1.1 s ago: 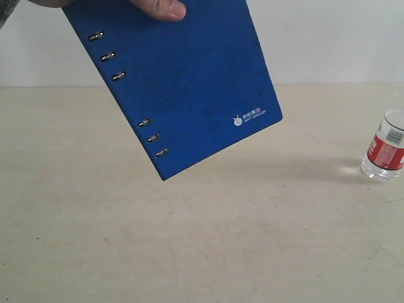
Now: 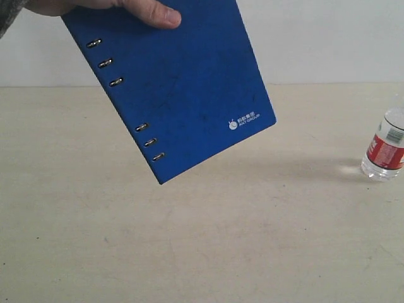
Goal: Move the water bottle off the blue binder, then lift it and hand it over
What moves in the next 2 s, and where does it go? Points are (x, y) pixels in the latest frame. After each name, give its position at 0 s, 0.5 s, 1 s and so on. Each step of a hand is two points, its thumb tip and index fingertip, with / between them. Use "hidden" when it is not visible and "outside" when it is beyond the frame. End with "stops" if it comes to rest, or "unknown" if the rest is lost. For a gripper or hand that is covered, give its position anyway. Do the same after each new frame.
blue ring binder: (170, 70) (171, 74) (163, 75) (155, 76) (148, 77)
human hand: (179, 20)/(162, 18) (181, 24)/(163, 22) (172, 26)/(154, 23) (163, 27)/(146, 24) (156, 28)/(139, 25)

